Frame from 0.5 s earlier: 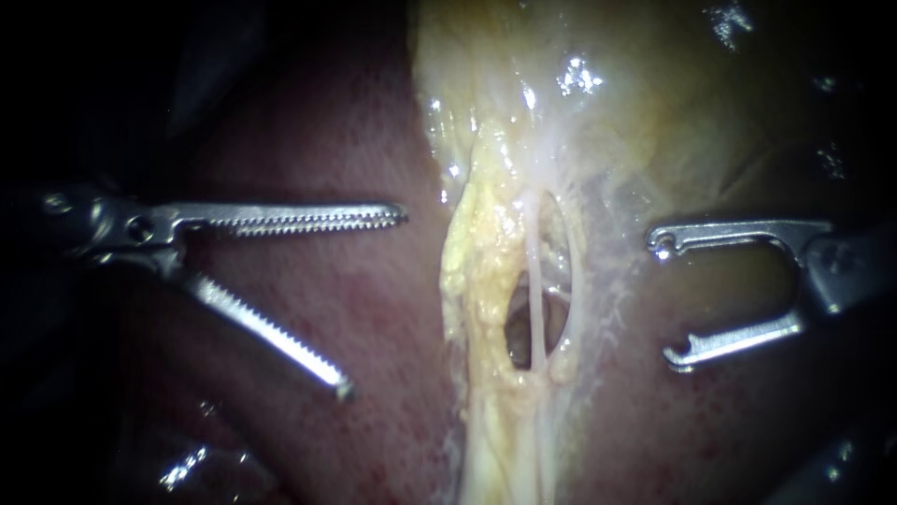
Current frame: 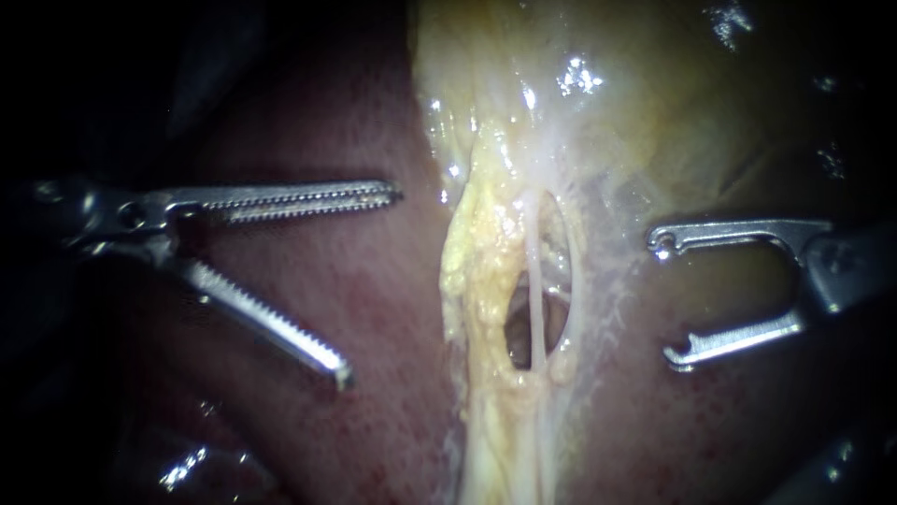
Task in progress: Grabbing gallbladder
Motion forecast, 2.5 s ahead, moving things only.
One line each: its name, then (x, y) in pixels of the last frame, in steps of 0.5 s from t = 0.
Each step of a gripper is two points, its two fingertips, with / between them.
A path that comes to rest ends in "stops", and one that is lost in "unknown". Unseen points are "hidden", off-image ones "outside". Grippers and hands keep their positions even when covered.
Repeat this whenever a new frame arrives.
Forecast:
left gripper: (401, 194)/(349, 380) (425, 175)/(406, 317) (485, 164)/(495, 237) (503, 168)/(498, 191) (496, 166)/(492, 189) (495, 166)/(491, 189)

